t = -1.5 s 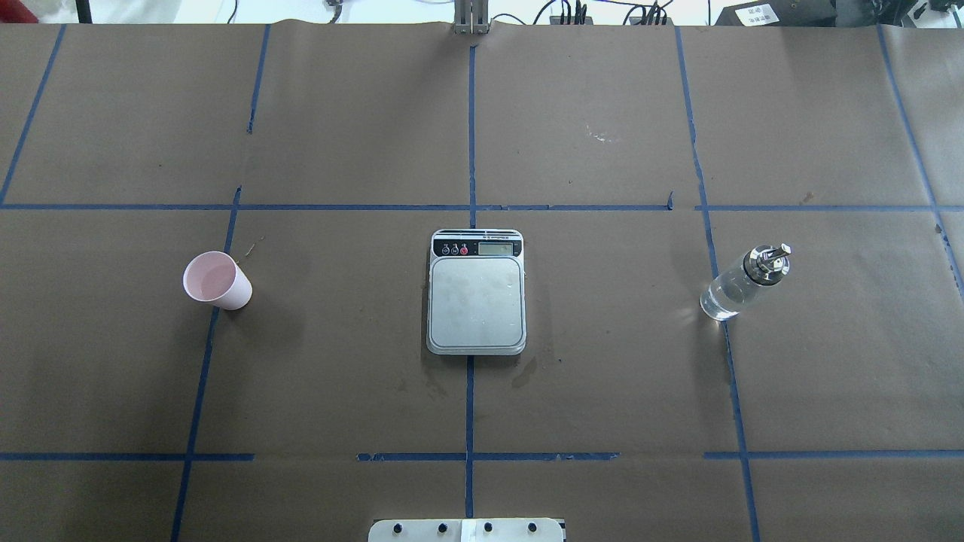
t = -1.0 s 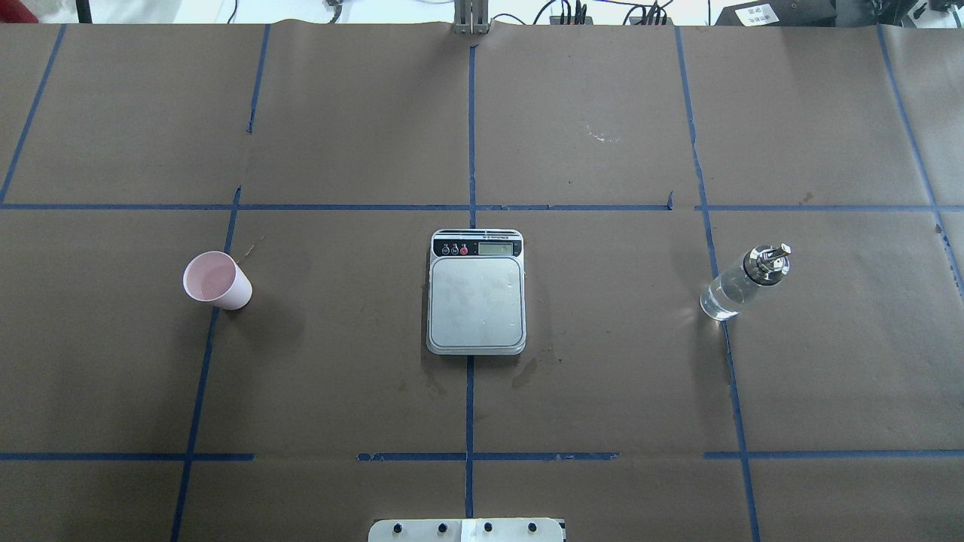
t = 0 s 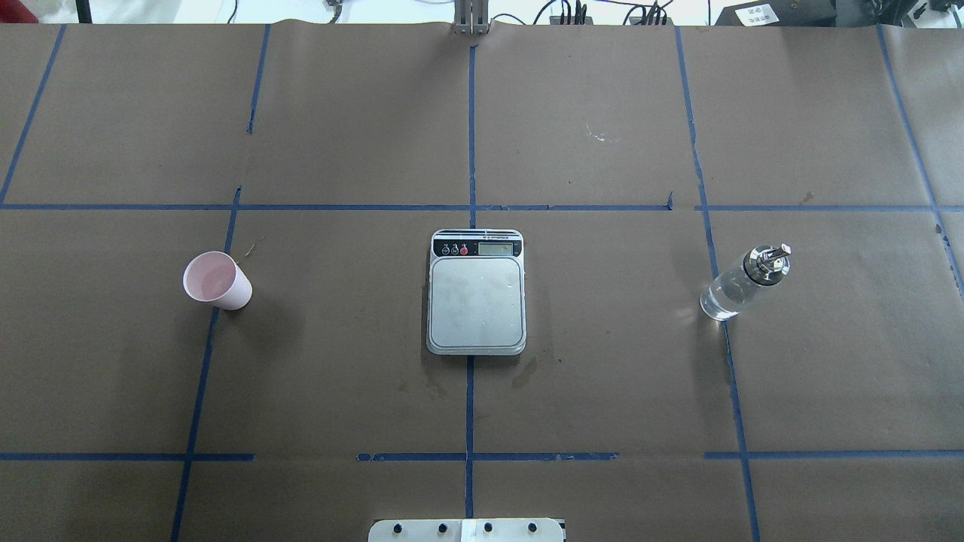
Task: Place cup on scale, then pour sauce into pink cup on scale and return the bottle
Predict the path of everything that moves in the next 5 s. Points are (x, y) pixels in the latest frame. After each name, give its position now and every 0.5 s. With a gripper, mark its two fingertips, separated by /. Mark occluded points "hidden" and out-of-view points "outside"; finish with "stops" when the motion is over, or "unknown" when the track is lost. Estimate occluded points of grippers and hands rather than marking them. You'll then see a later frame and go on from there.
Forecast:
pink cup: (217, 282) (217, 282) (217, 282) (217, 282) (217, 282) (217, 282) (223, 281) (255, 260) (405, 263) (461, 266) (470, 276)
robot's left gripper: outside (49, 218)/(103, 216) (148, 259)/(203, 253) (150, 268)/(207, 263) (159, 282)/(213, 278) (172, 297)/(217, 294) (199, 296)/(203, 296) (256, 255)/(259, 255) (380, 270)/(382, 269) (440, 282)/(442, 281) (446, 291)/(449, 290)

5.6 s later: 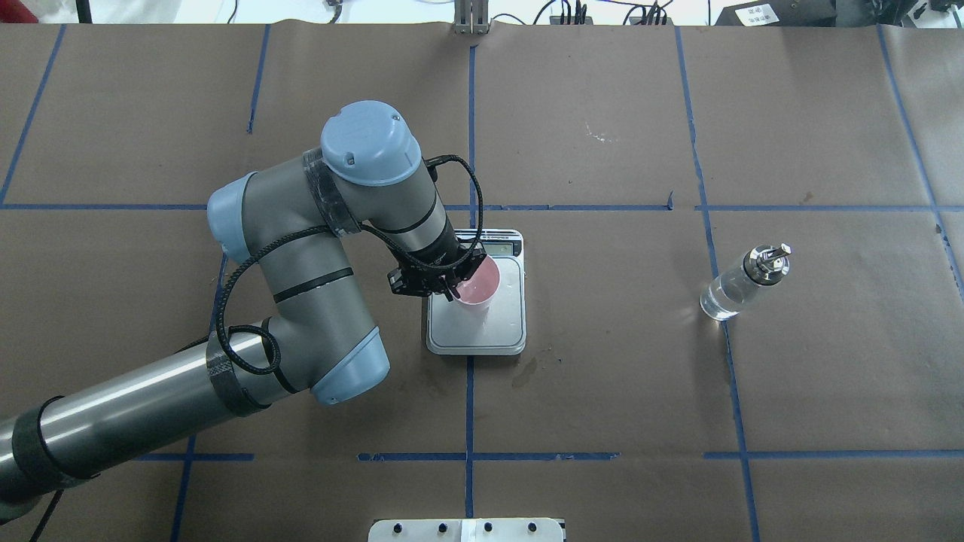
robot's left gripper: (450, 295)/(453, 294) (444, 298)/(462, 291) (414, 277)/(448, 262) (324, 239)/(360, 221) (311, 233)/(348, 214) (299, 225)/(336, 208) (218, 198)/(258, 189) (179, 194)/(226, 190) (162, 191)/(229, 186) stops
robot's right gripper: outside outside outside (962, 205)/outside (845, 229)/(899, 228) (746, 286)/(806, 286) (738, 308)/(801, 307) (718, 310)/(781, 310) (712, 303)/(770, 302) (723, 302)/(780, 300) (723, 306)/(781, 303)

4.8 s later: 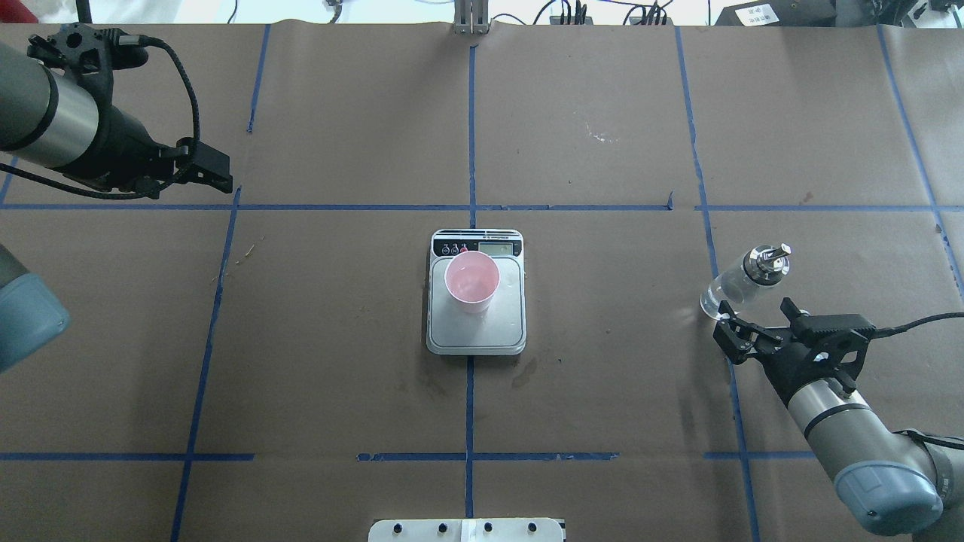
clear glass bottle with metal spout: (744, 283) (744, 283) (744, 283) (744, 283) (744, 283) (744, 283) (743, 278) (739, 278) (713, 263) (675, 239) (634, 220)
robot's right gripper: (723, 305)/(781, 302) (721, 307)/(778, 304) (719, 309)/(777, 304) (716, 311)/(774, 304) (714, 306)/(770, 298) (708, 291)/(764, 281) (699, 282)/(754, 273) (697, 275)/(748, 267) (700, 255)/(740, 245) (664, 233)/(707, 220) (603, 216)/(648, 199)

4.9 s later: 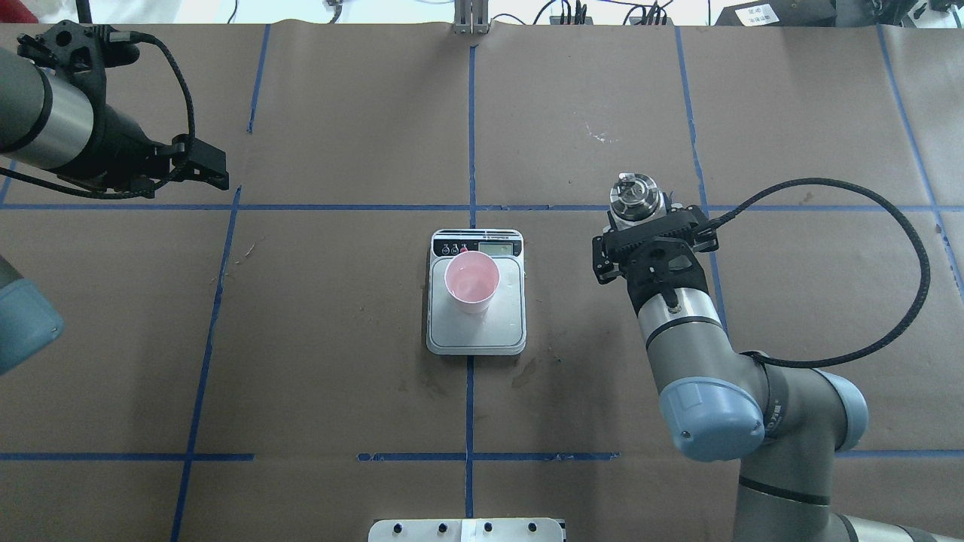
clear glass bottle with metal spout: (637, 220) (615, 220) (593, 220) (591, 221) (596, 223) (592, 220) (587, 217) stops
robot's right gripper: (613, 216)/(657, 201) (569, 219)/(613, 200) (573, 224)/(610, 198) (584, 222)/(605, 188) (594, 225)/(606, 190) (589, 223)/(595, 188) (583, 223)/(585, 189) (586, 217)/(581, 184) (585, 212)/(576, 179) (587, 211)/(578, 178) (585, 213)/(587, 180)

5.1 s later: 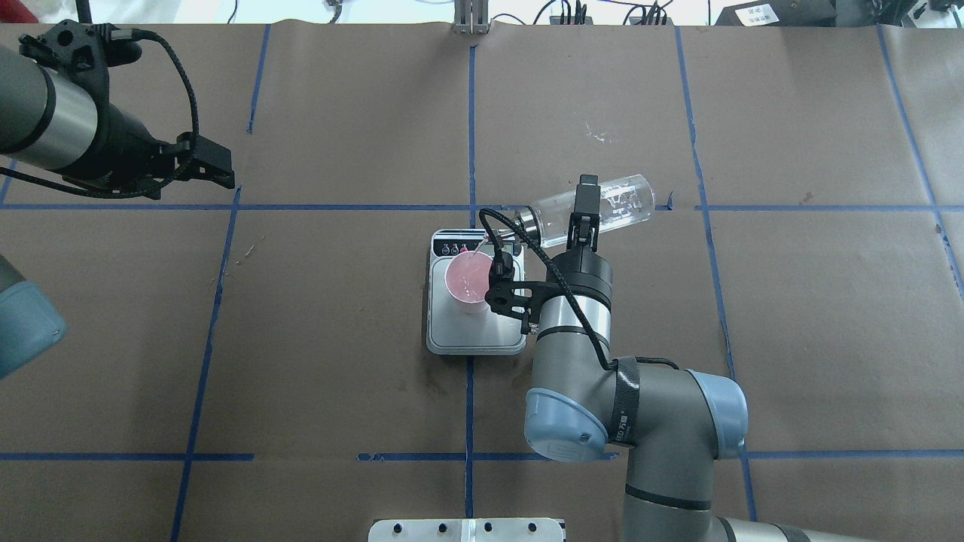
clear glass bottle with metal spout: (583, 211) (581, 222) (581, 233) (628, 236) (674, 236) (712, 238) (724, 247) (725, 251) stops
robot's right gripper: (584, 215)/(589, 182) (575, 227)/(596, 198) (573, 237)/(609, 214) (614, 233)/(656, 220) (657, 226)/(701, 226) (691, 236)/(733, 238) (701, 239)/(742, 244) (704, 241)/(744, 245) (700, 243)/(741, 247) stops

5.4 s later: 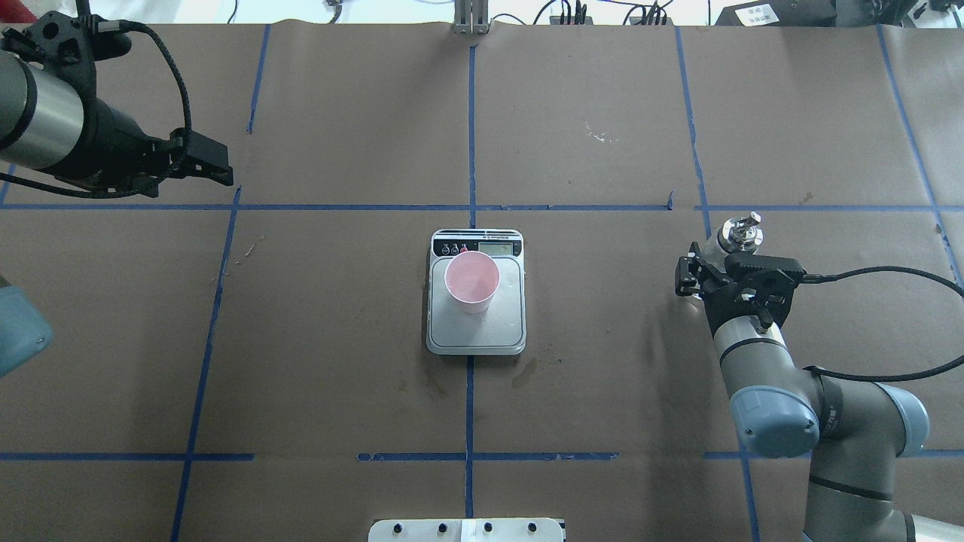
robot's left gripper: (159, 187)/(228, 178) (158, 187)/(228, 178) (155, 188)/(225, 179) (149, 191)/(221, 180) (148, 193)/(219, 184) (88, 165)/(160, 172) outside/(1, 142) outside outside outside outside
robot's right gripper: (691, 249)/(739, 254) (685, 252)/(743, 258) (689, 264)/(747, 268) (700, 294)/(760, 297) (771, 325)/(831, 326) (839, 329)/(895, 325) (920, 275)/outside outside outside outside outside

